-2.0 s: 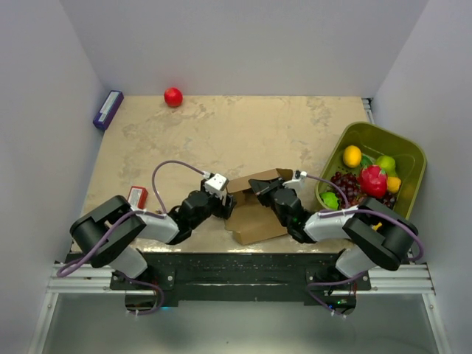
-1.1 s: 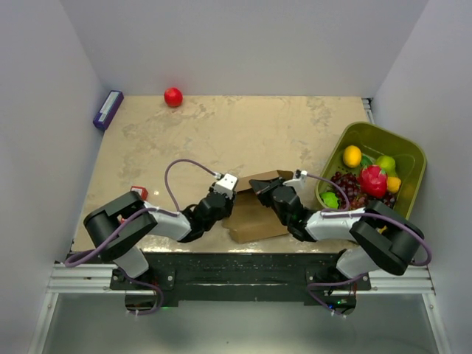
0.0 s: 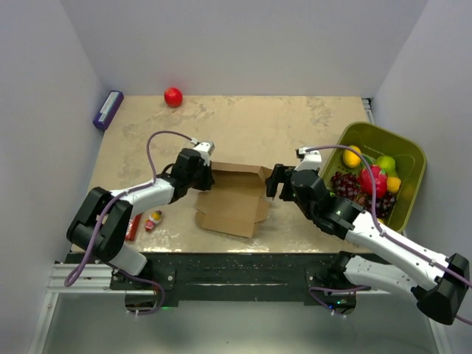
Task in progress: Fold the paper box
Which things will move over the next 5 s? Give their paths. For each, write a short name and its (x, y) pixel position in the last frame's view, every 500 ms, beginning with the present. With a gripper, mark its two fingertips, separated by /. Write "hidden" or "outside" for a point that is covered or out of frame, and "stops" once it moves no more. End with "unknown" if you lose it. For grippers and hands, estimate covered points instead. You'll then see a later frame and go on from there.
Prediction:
robot's left gripper: (213, 181)/(214, 181) (213, 183)/(214, 183) (213, 180)/(213, 180) (211, 176)/(211, 176) (212, 176)/(212, 177) (212, 175)/(212, 175) (211, 175)/(212, 175) (211, 176)/(211, 176) (204, 179)/(211, 180) (200, 177)/(215, 182) (202, 170)/(214, 173)
robot's right gripper: (267, 180)/(290, 180) (265, 188)/(286, 187) (274, 180)/(285, 180) (277, 181)/(277, 181) (275, 192)/(275, 192) (273, 195)/(273, 195) (272, 197)/(272, 197) stops

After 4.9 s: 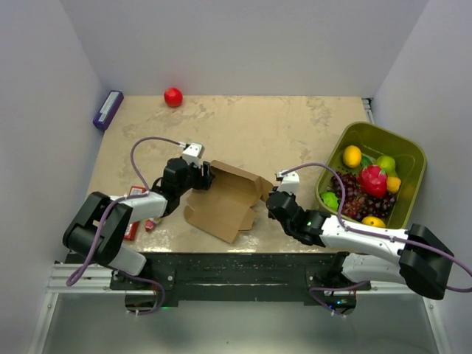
brown cardboard box: (226, 200) (224, 199) (225, 198) (226, 199) (229, 201) (230, 201) (230, 201) (230, 201) (230, 202) (231, 197) (232, 192)
robot's left gripper: (201, 170)/(213, 174) (204, 171)/(212, 173) (213, 170)/(214, 170) (203, 172)/(219, 176) (200, 172)/(220, 177) (202, 151)/(219, 154) (206, 164)/(219, 166) (209, 170)/(216, 171) (212, 173)/(216, 174) (208, 175)/(212, 176) (206, 169)/(210, 169)
robot's right gripper: (271, 200)/(271, 200) (271, 200)/(271, 200) (271, 199)/(271, 199) (269, 200)/(275, 199) (258, 194)/(279, 192) (250, 179)/(264, 182) (252, 186)/(263, 191) (252, 188)/(262, 193) (255, 187)/(265, 191) (254, 169)/(262, 172) (249, 163)/(259, 166)

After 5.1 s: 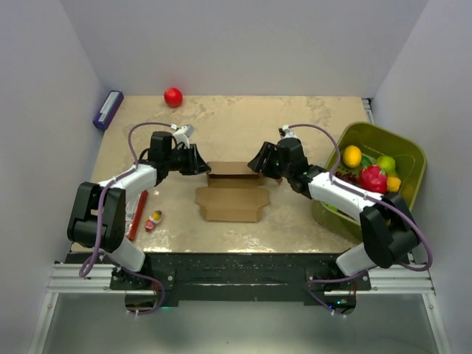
robot's right gripper: (249, 164)/(260, 168) (248, 169)/(257, 172) (249, 173)/(253, 176) (248, 168)/(249, 169) (255, 167)/(264, 171) (261, 176)/(263, 176) (267, 176)/(268, 176) (259, 173)/(260, 173) (254, 175)/(254, 175) (253, 180)/(253, 180) (257, 184)/(260, 184)

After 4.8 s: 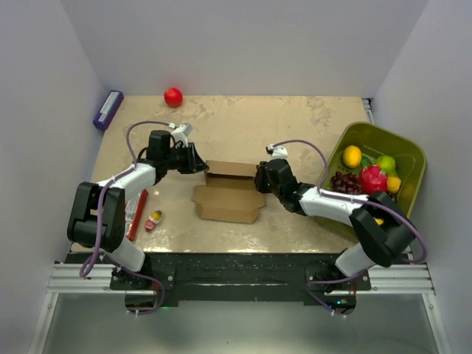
robot's left gripper: (205, 167)/(208, 167) (205, 167)/(208, 167) (205, 167)/(208, 167) (205, 167)/(208, 167) (205, 167)/(208, 167) (204, 167)/(207, 167) (203, 165)/(206, 165) (199, 164)/(206, 165) (190, 138)/(208, 144) (253, 191)/(258, 194) (259, 200)/(261, 200)
robot's right gripper: (254, 180)/(258, 179) (259, 197)/(260, 197) (260, 201)/(261, 201) (257, 186)/(271, 185) (270, 178)/(287, 177) (275, 183)/(276, 182) (266, 179)/(267, 179) (270, 182)/(270, 182) stops

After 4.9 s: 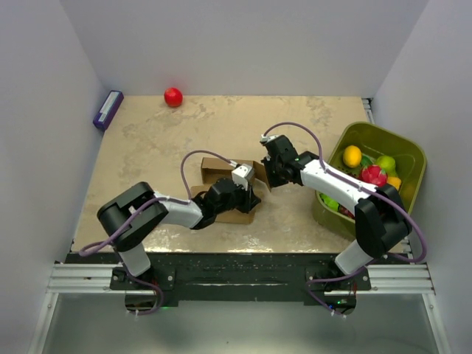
brown cardboard box: (228, 190) (228, 193) (229, 196) (229, 199) (229, 198) (230, 198) (233, 197) (237, 197) stops
robot's left gripper: (259, 198)/(261, 199) (259, 204)/(259, 204) (261, 204)/(261, 204) (255, 195)/(266, 201) (206, 166)/(222, 170) (195, 178)/(208, 178) (201, 180)/(208, 180) (209, 180)/(215, 180) (210, 178)/(215, 179) stops
robot's right gripper: (271, 183)/(271, 183) (270, 184)/(270, 184) (264, 190)/(264, 190) (264, 188)/(264, 188) (265, 188)/(265, 188) (266, 188)/(266, 188) (266, 188)/(266, 188) (259, 191)/(259, 191) (249, 191)/(255, 190) (256, 171)/(273, 167) (271, 182)/(284, 180)

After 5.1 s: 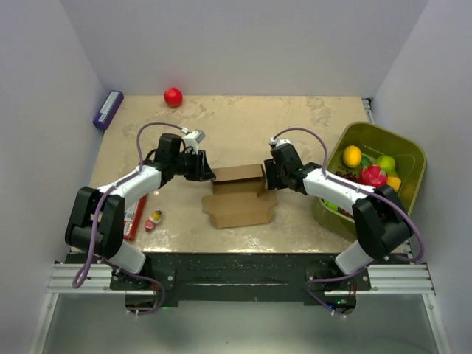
robot's left gripper: (209, 175)/(214, 176) (209, 175)/(214, 176) (209, 175)/(214, 176) (210, 175)/(214, 176) (210, 176)/(214, 177) (211, 176)/(215, 177) (208, 176)/(217, 178) (193, 162)/(209, 169) (192, 167)/(210, 177) (195, 178)/(207, 183) (201, 179)/(206, 181)
robot's right gripper: (270, 183)/(283, 181) (263, 186)/(274, 183) (258, 183)/(269, 180) (251, 180)/(263, 176) (254, 181)/(262, 179) (260, 179)/(263, 179) (262, 178)/(263, 178) (256, 175)/(256, 175) (253, 178)/(254, 177) (254, 181)/(255, 181) (253, 176)/(254, 176)

